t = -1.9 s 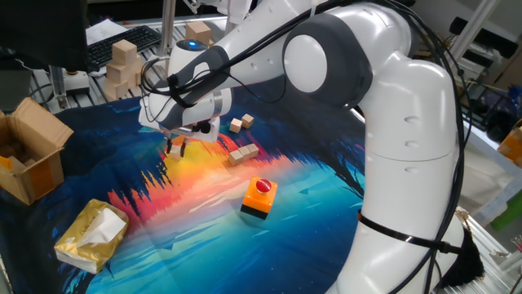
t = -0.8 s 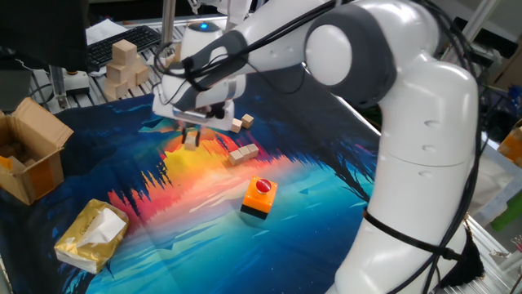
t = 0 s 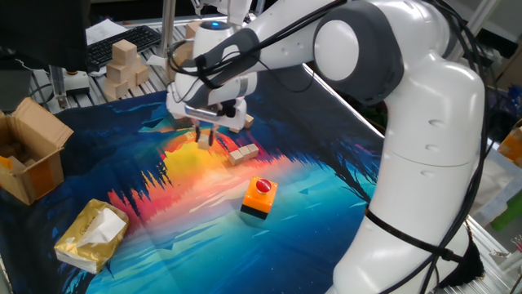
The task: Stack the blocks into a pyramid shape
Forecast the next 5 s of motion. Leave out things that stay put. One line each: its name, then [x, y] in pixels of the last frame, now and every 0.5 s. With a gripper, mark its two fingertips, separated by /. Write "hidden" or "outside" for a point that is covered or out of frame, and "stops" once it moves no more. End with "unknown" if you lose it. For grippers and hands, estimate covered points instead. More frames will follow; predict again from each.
small wooden cube: [204, 143] [211, 142] [216, 141] [216, 141] [218, 142] [220, 142] [233, 143] [245, 144] [249, 145] stops
gripper: [208, 144]/[199, 142] [215, 143]/[207, 141] [220, 143]/[213, 140] [220, 143]/[213, 140] [219, 144]/[213, 140] [221, 144]/[215, 140] [229, 146]/[223, 142] [244, 146]/[239, 142] [252, 148]/[247, 143] stops

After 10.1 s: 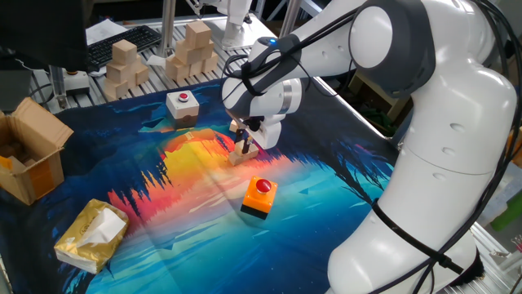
gripper: [243, 151]/[238, 146] [243, 151]/[238, 146] [243, 151]/[238, 146] [243, 151]/[238, 146] [243, 151]/[238, 146] [243, 151]/[238, 146] [247, 156]/[234, 141] [257, 153]/[238, 136] [262, 151]/[242, 135] [268, 149]/[246, 135] [269, 147]/[246, 133]

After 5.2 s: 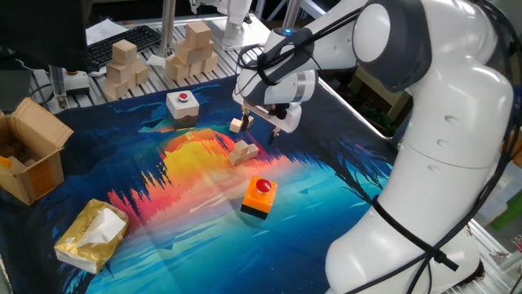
gripper: [268, 143]/[245, 130] [264, 139]/[242, 125] [262, 136]/[239, 123] [257, 131]/[235, 119] [253, 130]/[231, 118] [250, 131]/[227, 120] [249, 130]/[226, 120] [248, 130]/[225, 119] [248, 130]/[225, 119] [248, 130]/[225, 119] [242, 127]/[231, 122]

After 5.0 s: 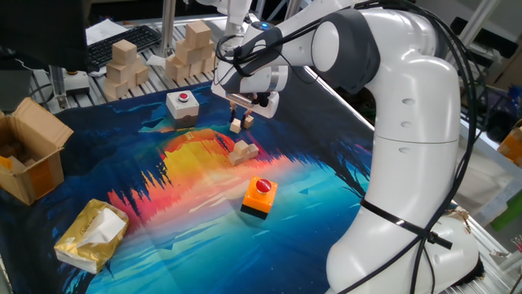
small wooden cube: [237, 126] [240, 125] [245, 130] [248, 135] [249, 137] [250, 140] [250, 141] stops
gripper: [239, 126]/[233, 123] [242, 124]/[236, 122] [248, 129]/[242, 126] [251, 135]/[245, 132] [252, 136]/[247, 132] [253, 140]/[248, 136] [253, 141]/[248, 137] stops

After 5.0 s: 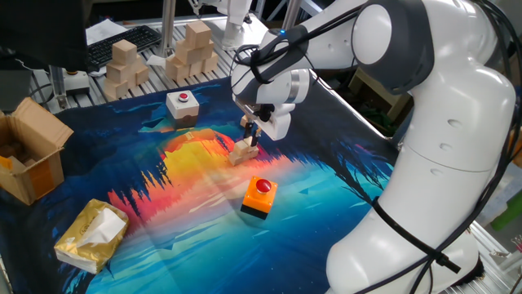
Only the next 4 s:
gripper: [251, 144]/[247, 140] [251, 144]/[247, 140] [251, 144]/[247, 140] [251, 145]/[247, 140] [251, 145]/[247, 140] [251, 145]/[247, 140] [251, 145]/[247, 140] [258, 151]/[242, 134] [264, 148]/[243, 132]

